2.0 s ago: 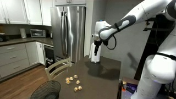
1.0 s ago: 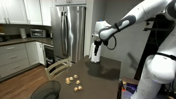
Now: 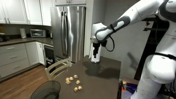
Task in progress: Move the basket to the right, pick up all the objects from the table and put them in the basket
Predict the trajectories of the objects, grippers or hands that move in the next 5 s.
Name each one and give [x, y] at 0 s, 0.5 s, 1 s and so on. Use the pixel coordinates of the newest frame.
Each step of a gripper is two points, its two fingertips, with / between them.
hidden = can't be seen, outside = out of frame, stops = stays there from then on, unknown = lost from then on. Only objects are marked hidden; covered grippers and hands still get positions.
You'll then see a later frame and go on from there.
black wire mesh basket: [46, 92] [46, 92] [46, 92] [46, 92] [46, 92] [46, 92] [46, 92] [48, 92] [53, 91] [63, 89] [68, 87]
gripper: [97, 54]/[95, 58] [91, 58]/[89, 62] [81, 63]/[79, 67] [73, 68]/[69, 71] [69, 71]/[64, 74] [65, 74]/[61, 77] [64, 81]/[58, 85] [63, 85]/[59, 89] [63, 84]/[62, 85] [69, 81]/[68, 82] [72, 78]/[72, 78]

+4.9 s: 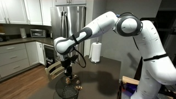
black wire mesh basket: [68, 87] [69, 83] [69, 79] [72, 73] [76, 69] [80, 67] [81, 68] [83, 68] stops
gripper: [72, 78]/[71, 79] [72, 75]/[72, 75] [73, 71]/[73, 71] [76, 66]/[76, 66] [81, 63]/[81, 63] [85, 62]/[85, 62] [86, 64]/[86, 64] [88, 63]/[87, 63] [88, 63]/[87, 63] [89, 62]/[85, 63] [87, 62]/[83, 64]

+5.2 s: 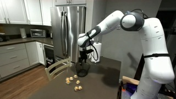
gripper: [85, 63]/[81, 65] [84, 64]/[80, 67] [84, 64]/[80, 67] [82, 65]/[78, 69] [80, 67]/[76, 72] [80, 71]/[79, 76] [81, 72]/[80, 77] [80, 72]/[80, 77] [81, 73]/[80, 77] [79, 75]/[78, 80] [75, 75]/[74, 81]

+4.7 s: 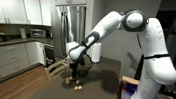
gripper: [76, 75]/[75, 81] [75, 75]/[74, 81] [76, 76]/[75, 81] [76, 75]/[76, 81] [76, 74]/[75, 80] [75, 73]/[75, 79] [75, 73]/[75, 78] [75, 74]/[74, 78] stops

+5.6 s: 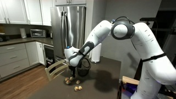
gold wrapped candy: [74, 76] [72, 75] [72, 70] [73, 67] [75, 65] [77, 65] [79, 65] [79, 67] [79, 70] [79, 71] [79, 71]
gripper: [75, 76]/[74, 77] [73, 74]/[73, 76] [73, 70]/[73, 71] [74, 66]/[74, 68] [76, 65]/[75, 66] [78, 65]/[77, 66] [81, 64]/[80, 65] [81, 63]/[80, 64] [83, 62]/[79, 64] [82, 63]/[77, 65] [80, 65]/[76, 69]

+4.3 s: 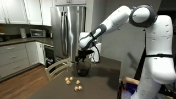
gripper: [83, 62]/[78, 64] [81, 64]/[76, 68] [79, 66]/[75, 70] [77, 68]/[75, 72] [75, 70]/[72, 74] [74, 72]/[72, 76] [74, 73]/[72, 78] [73, 74]/[72, 78] [72, 74]/[71, 78] [71, 75]/[70, 79] [72, 76]/[71, 80]

